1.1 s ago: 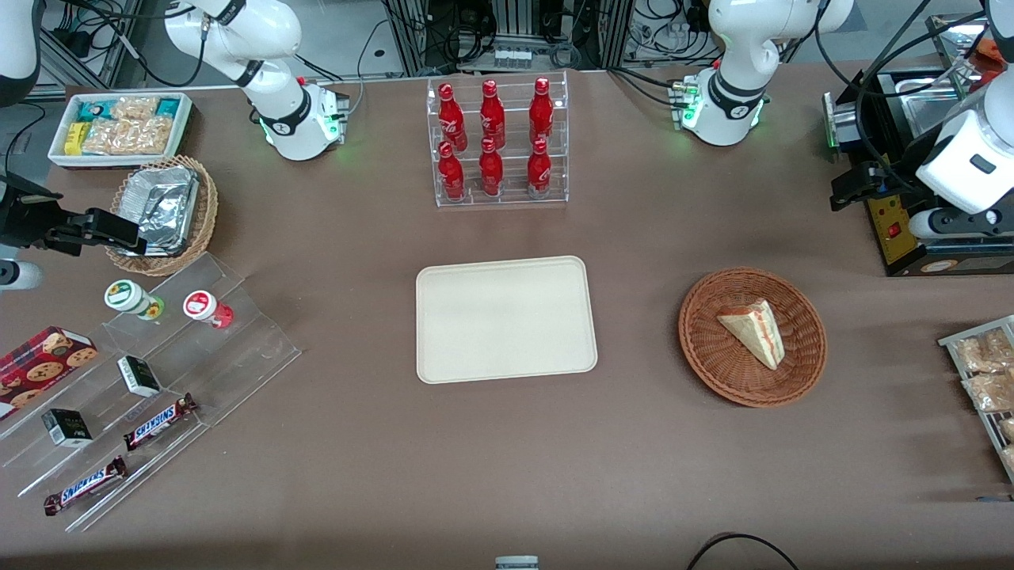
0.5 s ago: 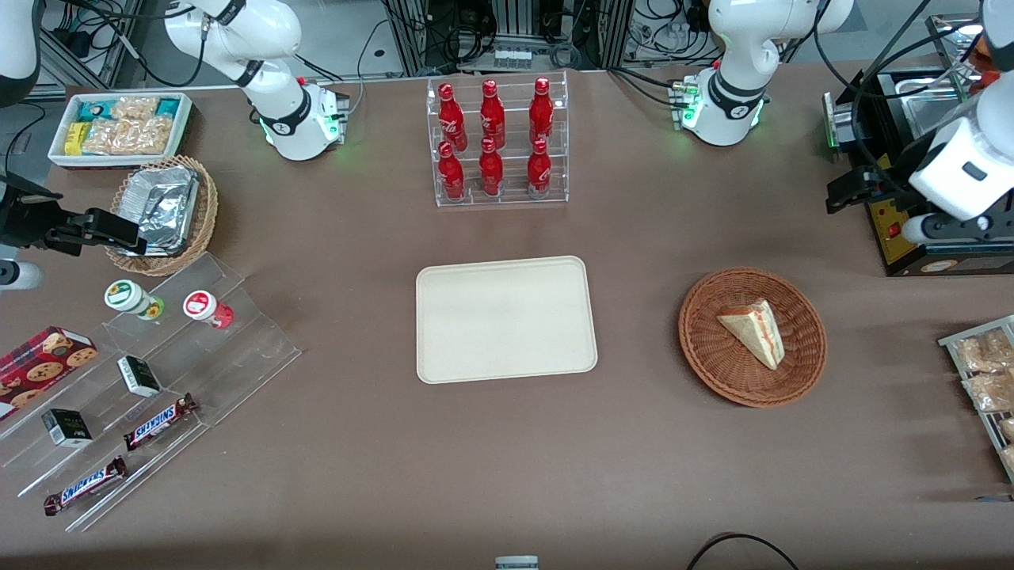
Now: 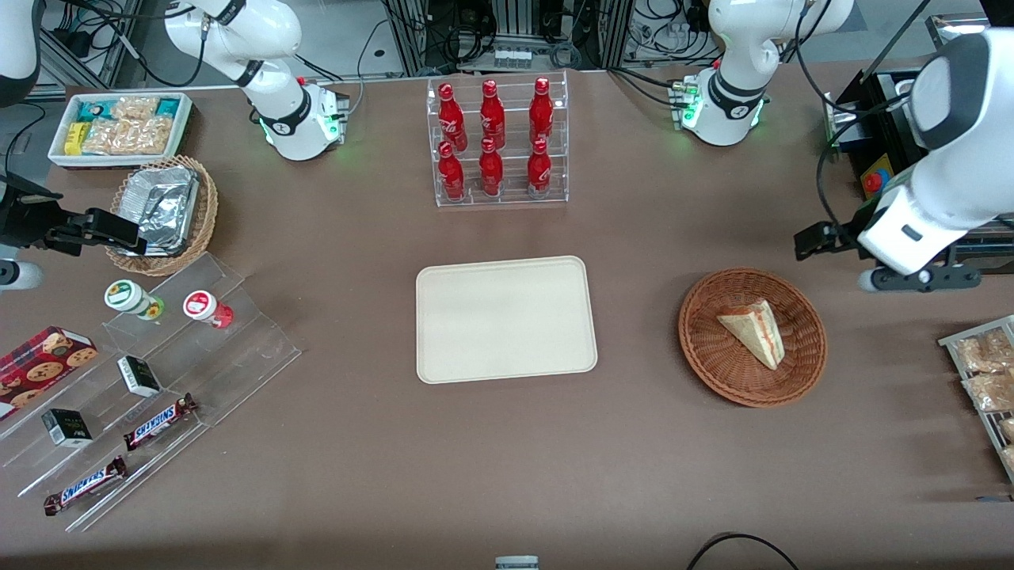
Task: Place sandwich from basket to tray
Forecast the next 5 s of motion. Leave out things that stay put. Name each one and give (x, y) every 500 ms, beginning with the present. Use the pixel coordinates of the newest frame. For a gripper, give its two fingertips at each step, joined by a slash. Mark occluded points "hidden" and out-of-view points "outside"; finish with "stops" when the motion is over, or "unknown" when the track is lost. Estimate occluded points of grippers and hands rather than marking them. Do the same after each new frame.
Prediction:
triangular sandwich: (754, 331) (754, 331) (754, 331) (754, 331) (754, 331) (756, 331) (756, 330) (705, 335) (616, 328) (550, 317) (517, 314)
gripper: (801, 254)/(859, 252) (773, 284)/(824, 281) (755, 309)/(801, 300) (755, 318)/(790, 292) (746, 325)/(777, 299) (744, 325)/(764, 308) (756, 314)/(765, 308) (707, 313)/(714, 311) (613, 300)/(621, 299) (534, 290)/(541, 289) (513, 291)/(520, 291)

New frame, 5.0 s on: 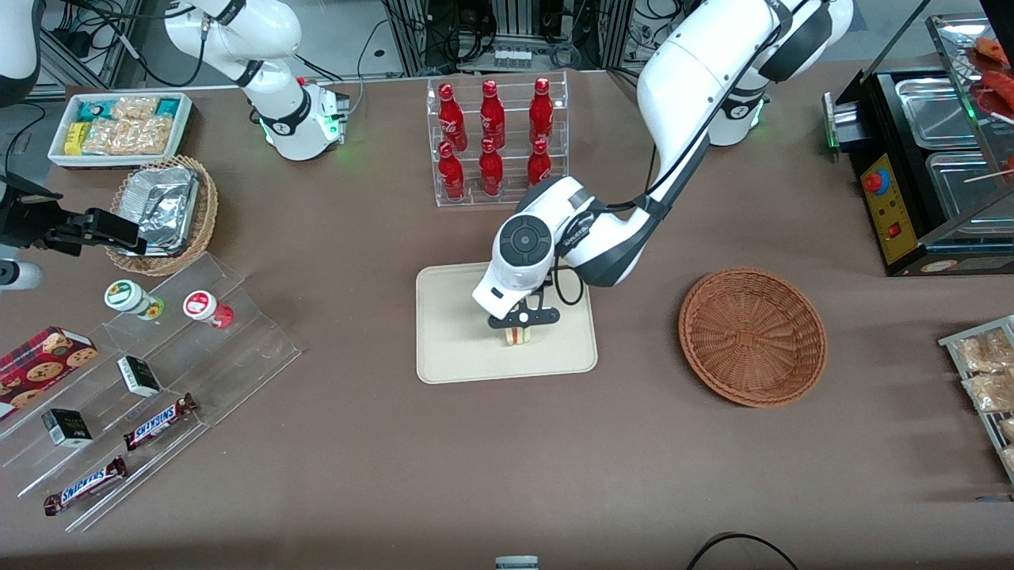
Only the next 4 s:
gripper: (513, 292)/(520, 291) (519, 300)/(525, 300) (517, 302)/(523, 301) (502, 306)/(533, 302) (513, 295)/(562, 288) (610, 324)/(663, 316) (716, 316)/(776, 316) (776, 271)/(837, 274) (798, 212)/(862, 213)

